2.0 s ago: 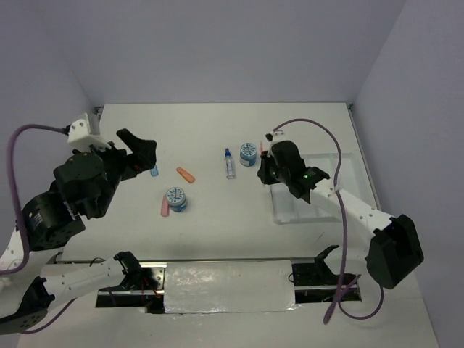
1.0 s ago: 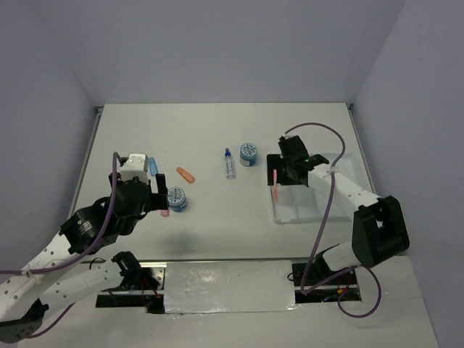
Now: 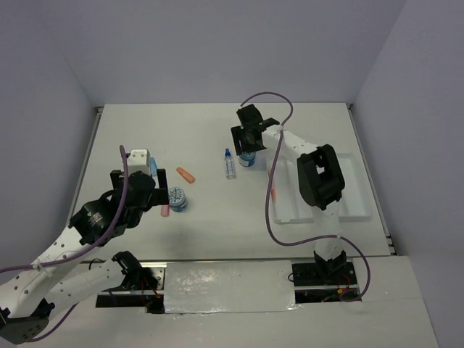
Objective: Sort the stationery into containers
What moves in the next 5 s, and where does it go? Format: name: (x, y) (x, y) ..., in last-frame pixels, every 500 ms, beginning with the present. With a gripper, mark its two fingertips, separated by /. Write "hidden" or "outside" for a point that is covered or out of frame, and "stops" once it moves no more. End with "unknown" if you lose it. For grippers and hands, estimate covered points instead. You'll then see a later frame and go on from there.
round blue jar: (248, 154) (265, 150) (287, 157) (300, 171) (300, 171) (300, 171) (300, 171) (300, 171) (300, 171) hidden hidden
round blue jar: (177, 199) (177, 199) (177, 199) (177, 199) (177, 199) (178, 199) (181, 199) (198, 191) (258, 188) (293, 189) (311, 189)
robot's left gripper: (136, 186)/(164, 186) (137, 185)/(166, 185) (140, 186)/(168, 187) (142, 186)/(169, 187) (154, 190)/(180, 187) (162, 194)/(186, 190) (169, 194)/(187, 191) (184, 184)/(202, 184) (256, 173)/(272, 181) (296, 175)/(310, 185) (303, 178)/(316, 189)
robot's right gripper: (240, 154)/(254, 150) (257, 144)/(274, 144) (297, 160)/(312, 166) (292, 161)/(313, 169) (276, 151)/(299, 157) (266, 159)/(290, 162) (266, 161)/(290, 163) (272, 160)/(296, 163) (321, 146)/(345, 159) (336, 158)/(359, 170) (336, 167)/(360, 175)

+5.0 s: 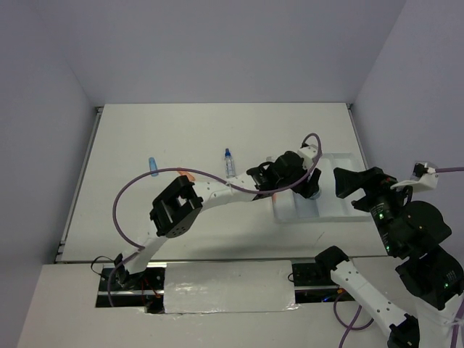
clear bottle with blue cap: (230, 164) (230, 164) (230, 164) (230, 164) (230, 164) (230, 164) (241, 161) (323, 130) hidden hidden (352, 182)
robot's left gripper: (304, 177)/(317, 188) (296, 179)/(313, 193) (294, 162)/(315, 174) (154, 147)/(179, 138) (117, 173)/(146, 169) (124, 186)/(152, 184) (125, 185)/(153, 183) (124, 185)/(151, 183) (127, 186)/(155, 184) stops
robot's right gripper: (336, 166)/(359, 175) (330, 169)/(353, 177) (322, 166)/(346, 172) (257, 140)/(281, 141) (219, 159)/(238, 156) (224, 172)/(234, 170) (230, 164)/(237, 163) (325, 146)/(333, 145) (349, 167)/(357, 166) (347, 179)/(356, 178) (341, 163)/(365, 162)

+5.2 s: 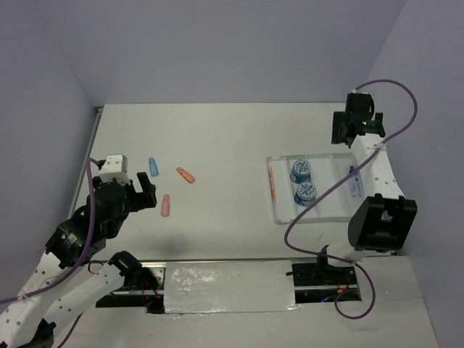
orange correction tape: (186, 175) (186, 175) (186, 175) (184, 174) (236, 153) hidden (316, 181) (316, 181) (316, 181) hidden (316, 181)
pink correction tape: (165, 205) (165, 205) (165, 205) (165, 205) (165, 205) (165, 205) (165, 205) (165, 205) (165, 205) (167, 204) (194, 191)
robot's left gripper: (126, 187)/(154, 185) (95, 194)/(122, 181) (95, 192)/(123, 179) (100, 190)/(128, 179) (101, 189)/(129, 178) (105, 187)/(133, 179) (109, 186)/(137, 178) (123, 185)/(150, 179) (151, 208)/(173, 202) (163, 208)/(170, 206) (193, 198)/(199, 198)
robot's right gripper: (343, 141)/(369, 142) (205, 145)/(227, 135) (186, 181)/(199, 172) (188, 181)/(194, 176) (208, 184)/(212, 182) (306, 157)/(311, 157) (322, 175)/(327, 178) (311, 159)/(333, 167) (271, 159)/(294, 157) (258, 176)/(281, 172) (250, 177)/(269, 179)

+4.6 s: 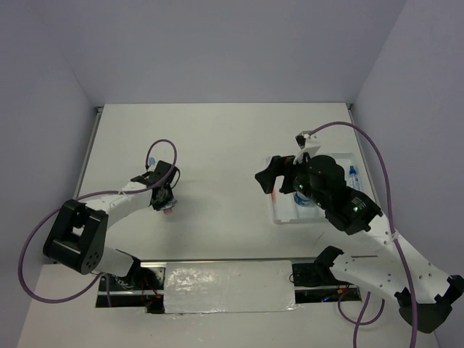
pink correction tape: (167, 204) (204, 186) (211, 188) hidden (329, 160) (326, 182) (327, 184) (327, 184) (327, 184) hidden (327, 184)
blue correction tape: (153, 167) (153, 167) (153, 167) (153, 167) hidden hidden (153, 167) (153, 167) (154, 167) (194, 164) (224, 166)
robot's left gripper: (167, 206)/(169, 206) (201, 191)/(207, 192) (209, 188)/(215, 190) (195, 184)/(217, 191) (162, 175)/(190, 174) (145, 175)/(170, 168) (143, 169)/(164, 160) (146, 167)/(161, 160) (152, 172)/(158, 170) (181, 175)/(187, 173) (220, 176)/(226, 177)
robot's right gripper: (257, 174)/(279, 170) (233, 175)/(252, 177) (209, 176)/(225, 177) (207, 174)/(209, 174) (325, 150)/(327, 151) (326, 170)/(334, 173) (310, 148)/(335, 154) (284, 144)/(309, 143) (282, 147)/(307, 145) (268, 154)/(288, 154) (227, 166)/(242, 166)

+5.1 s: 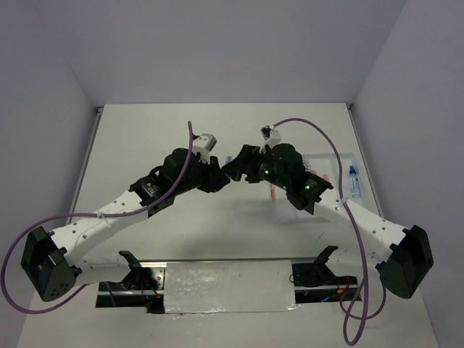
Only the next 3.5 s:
blue correction tape: (228, 166) hidden (323, 153) (327, 165) (320, 169) stops
robot's left gripper: (223, 177)/(228, 178) (217, 173)/(236, 181) (173, 173)/(200, 177) (152, 187)/(179, 192) (138, 179)/(166, 178) (90, 169)/(120, 157) (67, 196)/(97, 182) (71, 202)/(101, 189)
robot's right gripper: (223, 167)/(238, 168) (220, 164)/(222, 164) (314, 145)/(317, 146) (326, 161)/(330, 162) (317, 148)/(340, 156) (332, 159)/(362, 161) (352, 209)/(385, 209) (349, 213)/(380, 213)

